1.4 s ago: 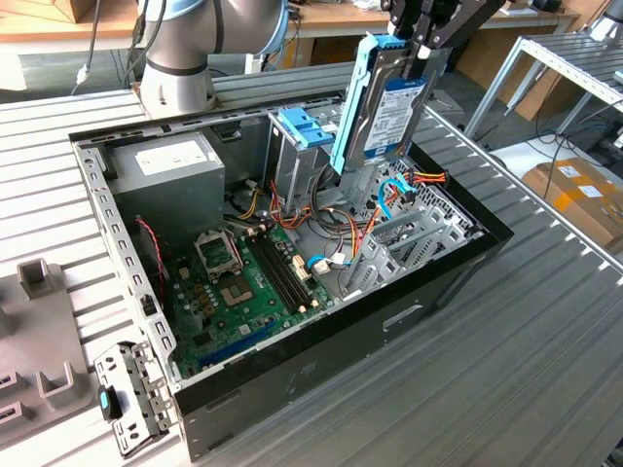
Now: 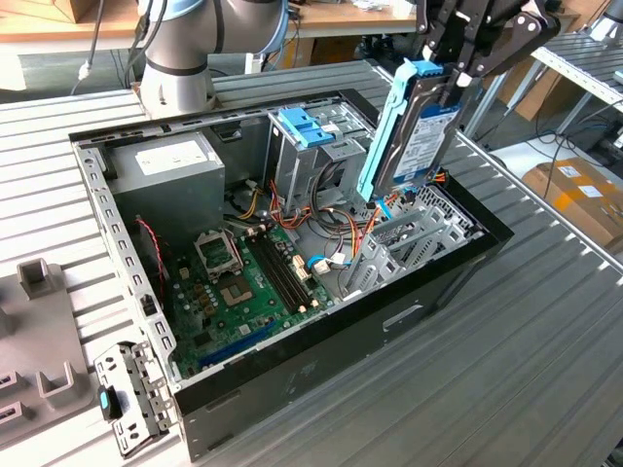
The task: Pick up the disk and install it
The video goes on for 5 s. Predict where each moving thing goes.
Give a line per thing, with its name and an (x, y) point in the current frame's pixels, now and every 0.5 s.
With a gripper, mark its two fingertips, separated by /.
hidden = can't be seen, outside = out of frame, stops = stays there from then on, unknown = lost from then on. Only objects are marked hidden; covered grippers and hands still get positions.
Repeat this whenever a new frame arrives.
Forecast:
hard disk in blue caddy: (418, 127) (434, 140) (441, 146) (443, 147) (441, 145) (442, 146) (444, 146) (445, 147) (444, 149) stops
gripper: (429, 88)/(446, 102) (445, 101)/(463, 115) (454, 108)/(473, 123) (453, 104)/(471, 121) (456, 104)/(473, 121) (459, 104)/(476, 120) (460, 106)/(478, 123) (460, 106)/(478, 123) (460, 106)/(478, 123) (459, 108)/(477, 124) (456, 113)/(474, 129)

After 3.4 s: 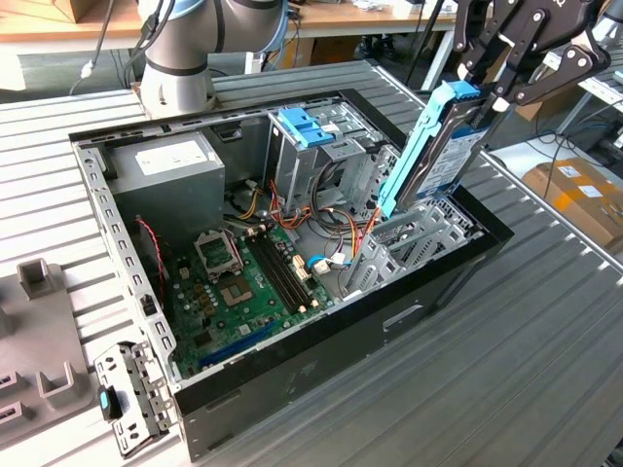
hard disk in blue caddy: (445, 147) (444, 149) (443, 150) (442, 152) (440, 154) (440, 155) (440, 157) (440, 159) (440, 160) (439, 163) (439, 167)
gripper: (460, 106)/(478, 123) (460, 106)/(478, 123) (460, 107)/(477, 124) (458, 111)/(475, 128) (455, 116)/(472, 133) (456, 117)/(473, 134) (456, 121)/(473, 137) (456, 122)/(473, 138) (456, 122)/(473, 138) (453, 127)/(470, 144) (454, 129)/(471, 146)

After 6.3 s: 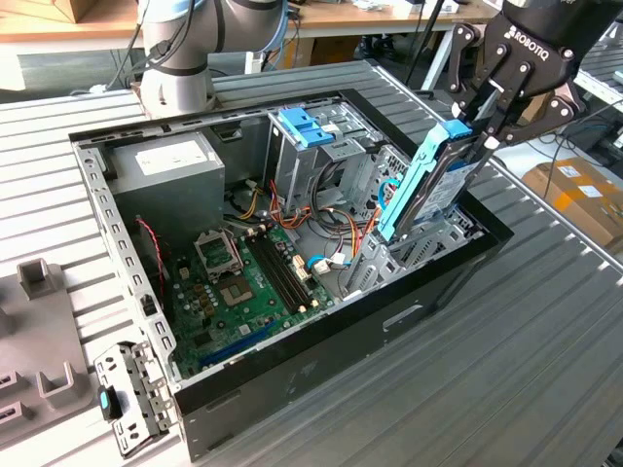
hard disk in blue caddy: (437, 176) (436, 177) (435, 177) (434, 178) (433, 179) (432, 180) (430, 184) (426, 190) (422, 197) (417, 204) (412, 212)
gripper: (454, 140)/(471, 157) (454, 141)/(471, 157) (452, 141)/(469, 157) (451, 141)/(467, 158) (450, 142)/(466, 158) (449, 143)/(465, 159) (447, 147)/(463, 164) (442, 155)/(458, 171) (439, 161)/(454, 177) (433, 172)/(447, 188) (427, 181)/(441, 197)

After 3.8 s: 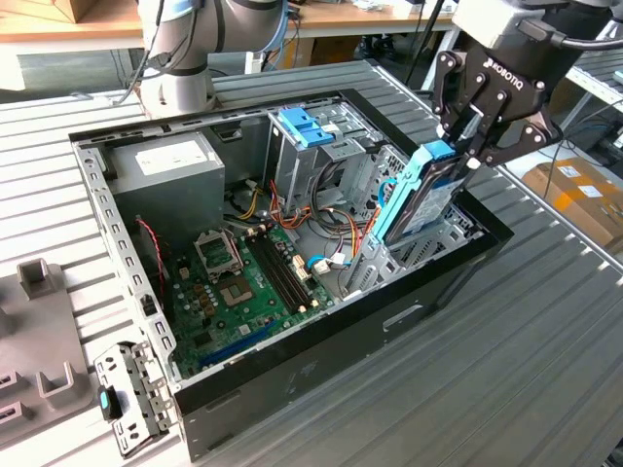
hard disk in blue caddy: (423, 194) (419, 201) (414, 209) (410, 216) (405, 224) (400, 233) (394, 242) (393, 244) (392, 245) stops
gripper: (440, 158)/(456, 174) (435, 167)/(450, 183) (430, 177)/(444, 193) (424, 187)/(437, 203) (420, 193)/(434, 209) (416, 200)/(430, 215) (416, 200)/(430, 216) (413, 195)/(434, 219) (411, 193)/(431, 217) (407, 195)/(427, 219) (404, 200)/(423, 223)

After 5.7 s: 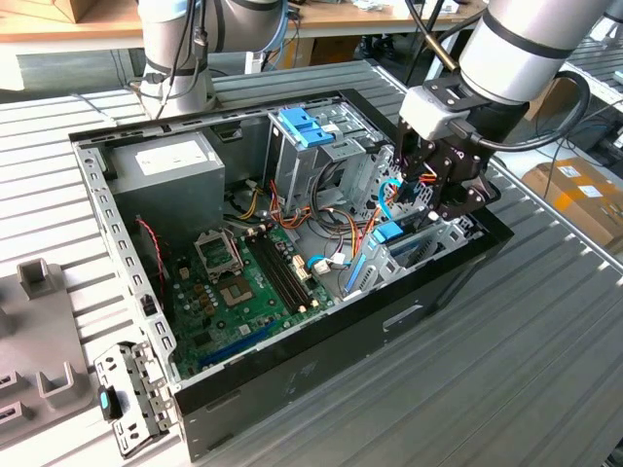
gripper: (403, 199)/(422, 222) (403, 199)/(422, 222) (404, 197)/(423, 220) (407, 192)/(426, 215) (411, 190)/(430, 212) (412, 186)/(431, 208) (412, 185)/(432, 207) (411, 187)/(430, 209) (410, 188)/(428, 210) (409, 188)/(428, 210) (416, 197)/(419, 201)

